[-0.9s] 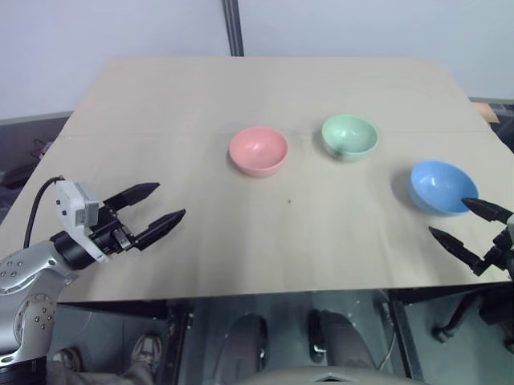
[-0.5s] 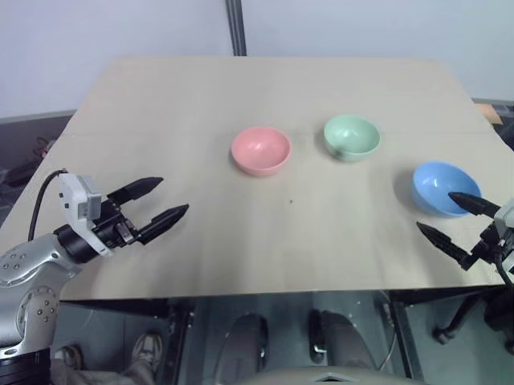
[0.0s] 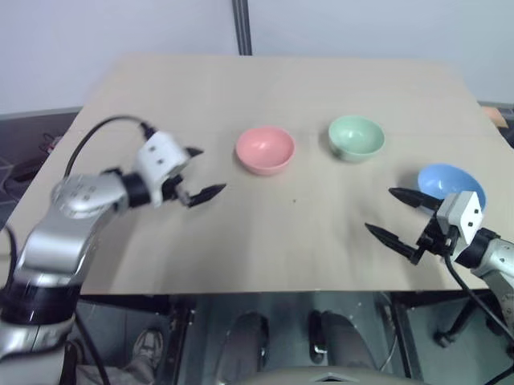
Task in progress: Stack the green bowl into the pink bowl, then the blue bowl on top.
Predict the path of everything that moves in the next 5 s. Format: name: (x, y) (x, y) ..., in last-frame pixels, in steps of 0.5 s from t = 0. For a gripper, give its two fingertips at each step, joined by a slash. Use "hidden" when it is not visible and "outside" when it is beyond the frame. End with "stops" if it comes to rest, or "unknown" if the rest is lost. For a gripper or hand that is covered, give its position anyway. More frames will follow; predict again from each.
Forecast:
pink bowl: (261, 151) (267, 147) (282, 166) (294, 194) stops
green bowl: (351, 137) (351, 137) (351, 137) (351, 137) (346, 137) (349, 135) (327, 139) (300, 168) (292, 187) stops
blue bowl: (445, 188) (445, 188) (445, 188) (445, 188) (441, 187) (438, 186) (438, 186) (438, 186) (437, 185) (440, 179) (364, 154)
left gripper: (204, 151)/(226, 184) (246, 155)/(254, 178) (280, 183)/(280, 196) (299, 203)/(289, 233) (251, 183)/(256, 219) (216, 176)/(235, 212) (200, 173)/(223, 205) (198, 163)/(221, 194) (229, 159)/(242, 200) (247, 160)/(255, 205) (226, 164)/(242, 199)
right gripper: (389, 189)/(365, 224) (383, 188)/(358, 222) (381, 187)/(354, 221) (386, 185)/(357, 215) (364, 153)/(342, 183) (345, 147)/(334, 162) (321, 163)/(314, 171) (307, 166)/(297, 195) (367, 173)/(348, 199) (411, 181)/(398, 191) (344, 171)/(334, 178)

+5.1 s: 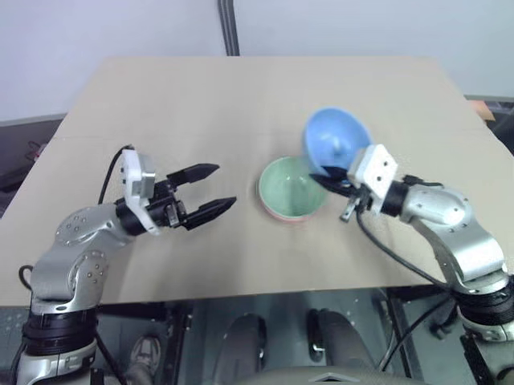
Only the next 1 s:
blue bowl: (337, 146) (292, 185) (293, 187)
left gripper: (219, 166)/(237, 198) (211, 172)/(232, 203) (193, 187)/(216, 214)
right gripper: (320, 167)/(309, 175) (289, 179)/(282, 215) (371, 176)/(351, 212)

